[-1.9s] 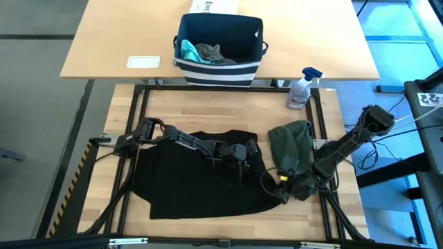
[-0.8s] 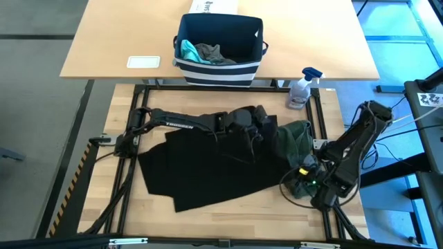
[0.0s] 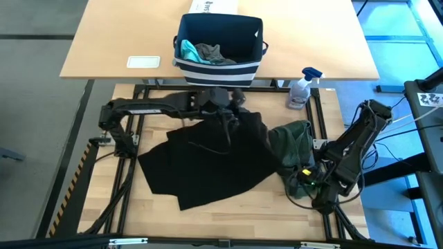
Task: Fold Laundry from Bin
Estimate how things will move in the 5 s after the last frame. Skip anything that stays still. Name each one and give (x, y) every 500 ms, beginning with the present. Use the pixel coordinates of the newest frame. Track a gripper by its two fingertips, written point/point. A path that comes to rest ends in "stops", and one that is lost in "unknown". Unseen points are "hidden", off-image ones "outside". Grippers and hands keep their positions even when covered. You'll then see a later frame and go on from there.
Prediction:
black T-shirt: (210, 160) (202, 163) (195, 165) (191, 165) (189, 165) (189, 165) (190, 167) (190, 167) (190, 167) (193, 167) (200, 167)
robot's left gripper: (245, 109)/(245, 109) (221, 112)/(221, 112) (197, 118)/(197, 118) (185, 127)/(185, 127) (175, 139)/(175, 139) (159, 139)/(158, 140) (161, 147)/(158, 150) (169, 153)/(166, 156) (173, 155)/(171, 158) (175, 158)/(172, 161) (171, 165)/(168, 168)
robot's right gripper: (277, 170)/(277, 170) (260, 172)/(260, 172) (236, 177)/(236, 177) (226, 182)/(226, 182) (212, 191)/(212, 191) (210, 199)/(210, 199) (210, 197)/(210, 197) (211, 208)/(211, 201) (220, 218)/(219, 205) (232, 204)/(235, 191) (241, 193)/(246, 181)

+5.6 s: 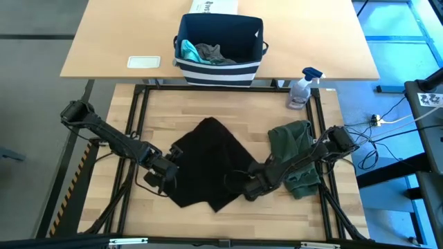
black T-shirt: (208, 167) (210, 168) (212, 169) (215, 171) (222, 171) (225, 172) (227, 172) stops
robot's left gripper: (176, 168)/(173, 171) (184, 169)/(181, 173) (183, 166)/(181, 169) (189, 185)/(187, 188) (200, 188)/(198, 191) (194, 168)/(192, 170) (192, 167)/(191, 170) (196, 174)/(195, 177) (200, 164)/(198, 167) (207, 165)/(202, 172) (211, 162)/(206, 169)
robot's right gripper: (262, 176)/(268, 165) (264, 162)/(272, 152) (233, 191)/(238, 179) (244, 186)/(249, 175) (253, 171)/(259, 160) (238, 192)/(243, 180) (246, 200)/(252, 189) (252, 187)/(257, 176) (254, 195)/(259, 183) (252, 196)/(258, 184) (248, 186)/(254, 174)

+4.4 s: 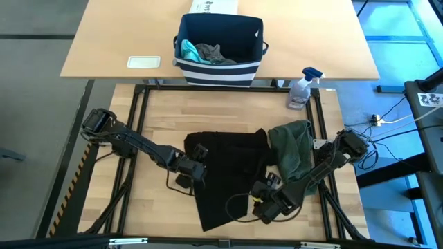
robot's left gripper: (206, 165)/(203, 171) (210, 163)/(206, 169) (211, 162)/(207, 169) (212, 164)/(207, 170) (213, 164)/(208, 170) (213, 165)/(208, 170) (212, 164)/(208, 168) (215, 165)/(211, 169) stops
robot's right gripper: (254, 198)/(259, 186) (249, 189)/(254, 177) (248, 184)/(253, 172) (243, 176)/(246, 165) (241, 176)/(244, 165) (240, 176)/(243, 165) (240, 176)/(243, 165) (240, 176)/(243, 165) (240, 176)/(243, 165) (240, 176)/(243, 165) (241, 173)/(242, 169)

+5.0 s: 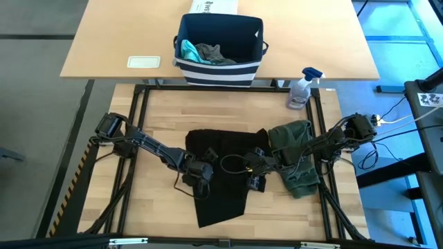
black T-shirt: (225, 172) (224, 172) (221, 169) (221, 169) (221, 169) (217, 169) (213, 169) (211, 169) stops
robot's left gripper: (212, 168)/(212, 168) (210, 166)/(210, 166) (205, 161)/(205, 161) (203, 154)/(203, 154) (192, 146)/(192, 146) (185, 147)/(185, 147) (181, 142)/(181, 142) (175, 143)/(174, 144) (178, 146)/(176, 148) (190, 169)/(188, 171) (190, 160)/(189, 162)
robot's right gripper: (241, 173)/(242, 169) (238, 172)/(239, 172) (232, 183)/(232, 183) (232, 193)/(232, 193) (226, 198)/(226, 198) (216, 207)/(216, 207) (204, 213)/(204, 213) (200, 213)/(200, 210) (204, 216)/(204, 203) (225, 190)/(228, 180) (235, 167)/(239, 160)

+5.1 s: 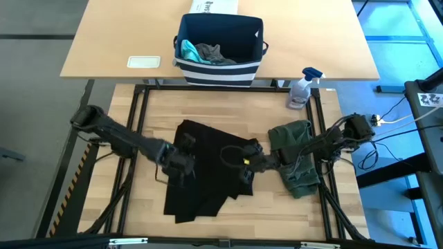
robot's left gripper: (190, 153)/(189, 155) (189, 132)/(188, 134) (187, 125)/(187, 127) (185, 116)/(185, 119) (194, 110)/(194, 113) (187, 169)/(185, 172) (183, 194)/(182, 197) (183, 200)/(181, 203) (182, 201)/(181, 203) (186, 209)/(185, 212) (206, 204)/(203, 208)
robot's right gripper: (234, 164)/(237, 157) (236, 152)/(240, 146) (240, 167)/(243, 160) (241, 176)/(244, 169) (243, 169)/(247, 161) (251, 160)/(256, 153) (261, 151)/(266, 144) (263, 155)/(268, 148) (262, 152)/(268, 142) (258, 151)/(265, 142) (255, 151)/(261, 142)

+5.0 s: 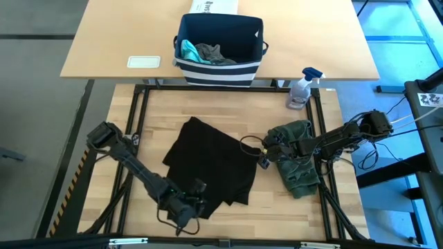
black T-shirt: (206, 170) (206, 169) (202, 166) (199, 165) (199, 165) (199, 165) (199, 165) (199, 165) (199, 164) (198, 162) (197, 161)
robot's left gripper: (206, 204)/(203, 208) (191, 194)/(188, 199) (175, 184)/(172, 189) (204, 201)/(201, 206) (214, 198)/(209, 204) (214, 196)/(209, 202) (215, 193)/(210, 199) (213, 191)/(208, 198) (209, 193)/(208, 194) (202, 192)/(202, 193) (196, 185)/(196, 185)
robot's right gripper: (255, 151)/(261, 142) (255, 155)/(260, 146) (254, 165)/(259, 156) (253, 167)/(258, 158) (251, 166)/(257, 157) (251, 165)/(256, 156) (251, 166)/(256, 157) (251, 166)/(256, 157) (251, 163)/(256, 154) (254, 158)/(254, 157) (252, 165)/(252, 165)

